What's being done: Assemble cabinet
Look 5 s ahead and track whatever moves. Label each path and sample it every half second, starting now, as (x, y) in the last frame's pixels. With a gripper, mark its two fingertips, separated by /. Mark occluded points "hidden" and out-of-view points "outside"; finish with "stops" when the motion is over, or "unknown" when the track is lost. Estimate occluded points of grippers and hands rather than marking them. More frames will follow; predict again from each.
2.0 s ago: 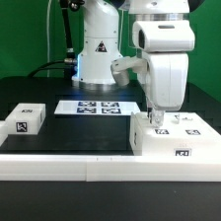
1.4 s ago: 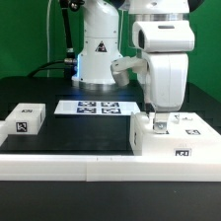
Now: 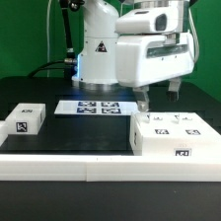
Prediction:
gripper: (145, 110)/(171, 102) (143, 110)/(181, 105) (144, 110)/(185, 105) (145, 120)/(186, 115) (144, 120)/(185, 116) (145, 125)/(186, 123) (143, 128)/(183, 126) (142, 133)/(183, 131) (139, 135)/(179, 134) (146, 135)/(174, 134) (159, 135)/(161, 134)

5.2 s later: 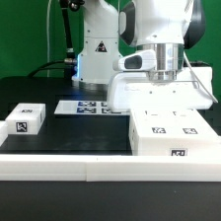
white cabinet body with doors: (172, 134) (173, 132) (176, 123) (176, 123) (175, 121) (174, 119) (174, 117) (175, 116) (177, 119) stops
gripper: (160, 135)/(160, 135) (161, 125)/(161, 125) (167, 102)/(167, 102) (164, 105)/(164, 105) (166, 94)/(166, 94) (163, 97)/(163, 97) (164, 80)/(164, 80) (164, 80)/(165, 80) (166, 68)/(166, 68) (164, 71)/(168, 71) (146, 72)/(185, 70)

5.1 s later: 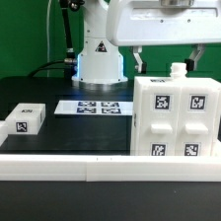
white cabinet top block: (26, 119) (26, 119) (26, 119) (26, 119) (26, 119) (26, 119) (26, 119) (26, 119) (26, 119) (33, 112) (51, 94)
gripper: (143, 73)/(184, 71) (128, 79)/(171, 80) (125, 80)/(168, 81) (71, 88)/(113, 88) (40, 92)/(83, 92) (16, 97)/(58, 98) (3, 103)/(44, 103) (4, 112)/(44, 112) (7, 115)/(42, 115) (11, 115)/(39, 115) (22, 101)/(50, 101)

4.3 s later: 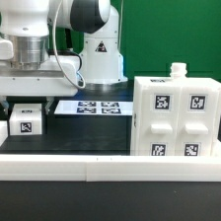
white cabinet top block: (26, 119) (44, 101) (62, 83) (101, 61) (123, 54) (137, 55) (173, 54) (178, 54) (183, 62) (180, 66) (180, 66)
gripper: (11, 115)/(39, 115) (12, 113)/(40, 113) (40, 82)/(69, 82) (91, 48)/(124, 49) (104, 48)/(138, 49) (121, 43)/(157, 43) (152, 48)/(190, 49) (154, 48)/(192, 49) (158, 55)/(195, 56) (156, 61)/(193, 61) (156, 61)/(193, 61)

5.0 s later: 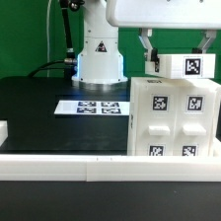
white cabinet body with doors: (173, 119) (173, 119) (173, 119) (174, 119) (177, 119) (179, 119) stops
white cabinet top block: (180, 66) (180, 66) (178, 66) (175, 66) (180, 67) (184, 67) stops
gripper: (156, 61)/(193, 61) (156, 61)/(194, 61) (157, 60)/(197, 62) (162, 61)/(198, 63) (172, 61)/(199, 64) (179, 61)/(197, 64) (182, 57)/(202, 61) (185, 48)/(209, 48) (179, 49)/outside (170, 48)/outside (169, 48)/outside

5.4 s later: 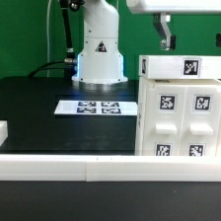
gripper: (173, 48)/(219, 47) (180, 49)/(207, 49) (196, 52)/(193, 52) (195, 57)/(178, 55) (191, 64)/(175, 61) (186, 64)/(177, 61) (180, 63)/(182, 62) (169, 63)/(190, 63) (164, 63)/(198, 64) (164, 63)/(202, 65) (166, 64)/(205, 65)

